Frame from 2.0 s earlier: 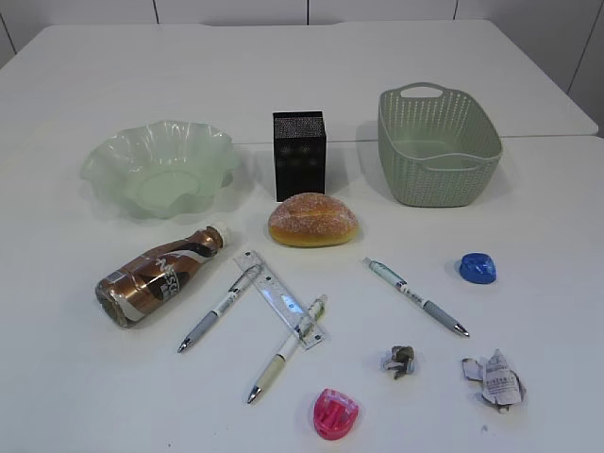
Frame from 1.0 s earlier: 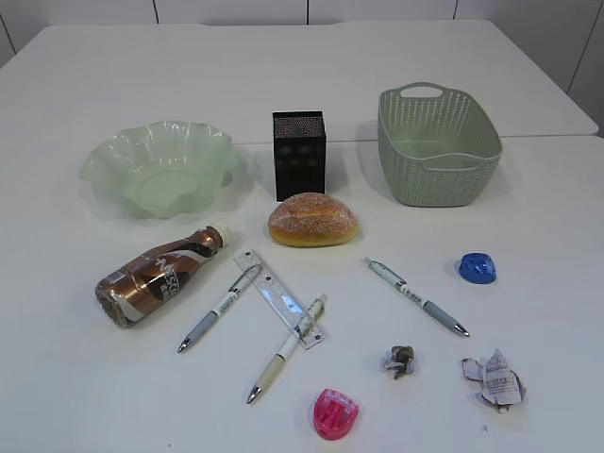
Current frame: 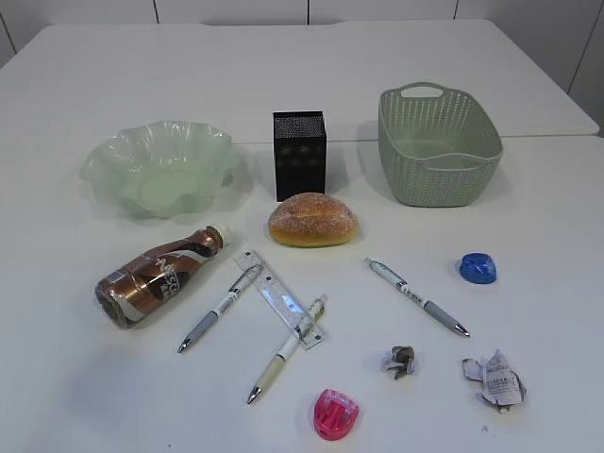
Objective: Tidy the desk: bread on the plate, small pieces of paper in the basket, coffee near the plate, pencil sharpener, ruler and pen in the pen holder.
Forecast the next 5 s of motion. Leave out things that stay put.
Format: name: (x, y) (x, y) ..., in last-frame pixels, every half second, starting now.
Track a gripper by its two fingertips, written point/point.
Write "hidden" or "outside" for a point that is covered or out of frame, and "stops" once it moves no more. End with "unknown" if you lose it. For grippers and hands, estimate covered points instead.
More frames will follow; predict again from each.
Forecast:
robot's left gripper: outside outside outside outside (2, 102)/(42, 131) (164, 93)/(196, 129) (224, 135)/(253, 172) (266, 164)/(292, 196) (278, 183)/(304, 210) (270, 170)/(294, 203) (282, 178)/(306, 212)
robot's right gripper: outside outside outside outside outside (597, 213)/outside (565, 215)/outside (546, 225)/(601, 218) (539, 235)/(593, 228) (537, 233)/(591, 226) (535, 230)/(589, 223)

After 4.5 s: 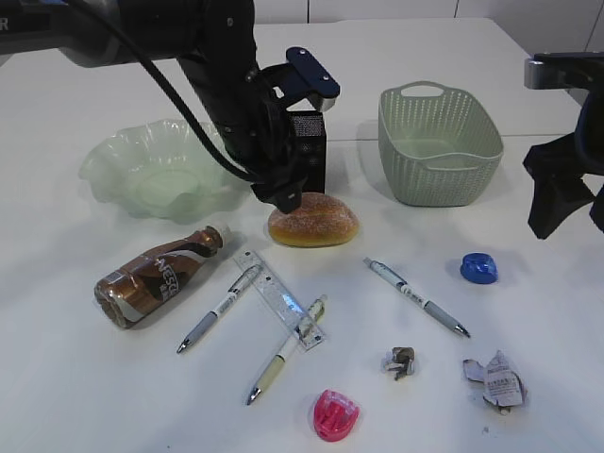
sugared bread roll: (313, 220) (313, 220) (313, 220) (313, 220) (314, 218) (312, 221) (310, 229) (308, 252) (310, 255) (314, 226) (302, 190)
robot's left gripper: (271, 169)/(295, 202) (283, 180)/(306, 213) (293, 187)/(315, 222) (303, 195)/(324, 230) (306, 195)/(326, 229) (306, 208)/(317, 227) (306, 222)/(313, 234) (305, 236)/(313, 248) (305, 237)/(315, 248) (306, 217)/(315, 227) (300, 179)/(312, 188)
robot's right gripper: (537, 232)/(591, 225) (535, 229)/(589, 223) (529, 209)/(583, 203) (526, 181)/(580, 174) (527, 181)/(581, 175) (528, 180)/(582, 174) (533, 190)/(588, 183) (531, 168)/(586, 162) stops

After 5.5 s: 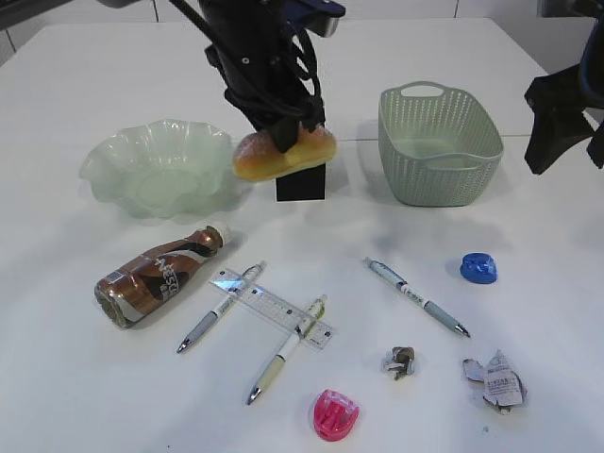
sugared bread roll: (284, 153) (227, 117) (147, 101) (123, 118) (142, 145) (160, 161) (167, 167) (168, 165) (167, 162) stops
robot's left gripper: (275, 132)/(288, 141) (216, 88)/(230, 101) (127, 77)/(144, 86) (88, 94)/(106, 98) (129, 131)/(145, 133) (147, 148)/(163, 149) (146, 153)/(176, 155) (148, 149)/(183, 150) (139, 147)/(178, 151) (129, 147)/(170, 152) (101, 126)/(146, 132)
robot's right gripper: (532, 166)/(586, 160) (532, 166)/(586, 160) (532, 166)/(586, 160) (531, 166)/(586, 160) (531, 166)/(587, 161) (522, 164)/(578, 163) (514, 162)/(571, 164) (512, 162)/(569, 165) (512, 162)/(569, 165) (512, 162)/(569, 165) (500, 160)/(557, 166)

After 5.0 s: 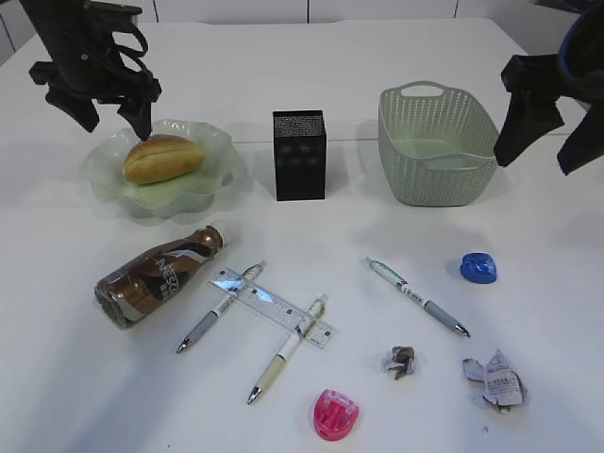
large crumpled printed paper: (496, 381) (496, 381) (496, 381) (496, 381) (496, 381) (496, 381) (496, 381) (496, 381) (496, 381) (498, 383) (496, 360)
robot's left gripper: (101, 126)/(146, 132) (85, 55)/(131, 57) (66, 6)/(114, 5) outside outside outside outside stops
robot's right gripper: (500, 160)/(557, 166) (482, 160)/(537, 167) (465, 245)/(520, 235) (522, 327)/(585, 316) (509, 354)/(571, 346) (485, 373)/(544, 365) (474, 382)/(530, 373) (467, 380)/(522, 372) (466, 376)/(520, 368) (473, 389)/(523, 380) (504, 395)/(509, 394)

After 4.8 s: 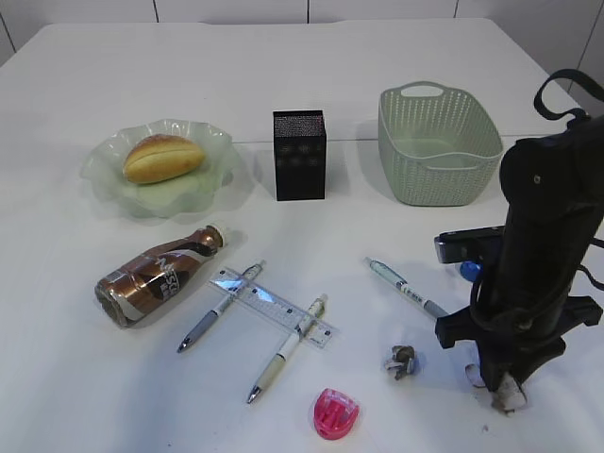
large crumpled printed paper: (499, 385) (492, 333) (484, 282) (477, 234) (469, 190) (461, 147) (441, 141) (428, 161) stops
robot's right gripper: (486, 388)/(512, 383) (516, 406)/(519, 406) (504, 364)/(508, 364) (467, 167)/(470, 166) (445, 61)/(448, 60) (465, 87)/(467, 86) (441, 113)/(452, 112) (422, 118)/(464, 116) (443, 78)/(488, 77) (452, 9)/(503, 15) (458, 64)/(515, 69)

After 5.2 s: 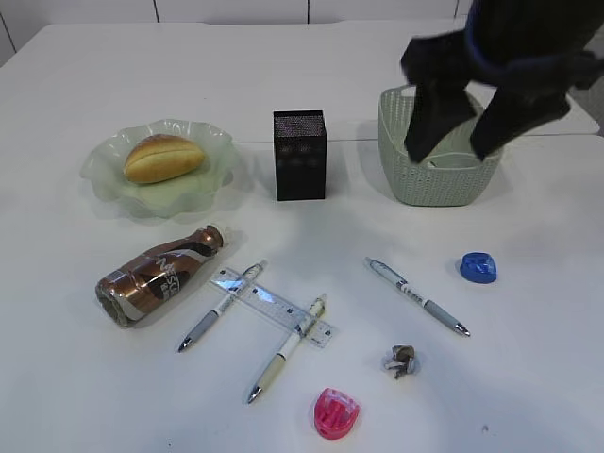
small crumpled paper ball: (400, 362) (400, 362) (400, 362) (400, 362) (400, 362) (400, 362) (400, 362) (400, 362) (402, 362) (407, 356) (411, 347)
robot's right gripper: (410, 153)/(467, 151) (403, 289)/(458, 273) (396, 344)/(446, 326) (381, 342)/(429, 325) (383, 361)/(427, 345) (382, 372)/(424, 355) (377, 367)/(420, 351) (385, 376)/(428, 359) (391, 368)/(415, 358) (404, 365)/(408, 363) (397, 325)/(400, 324)

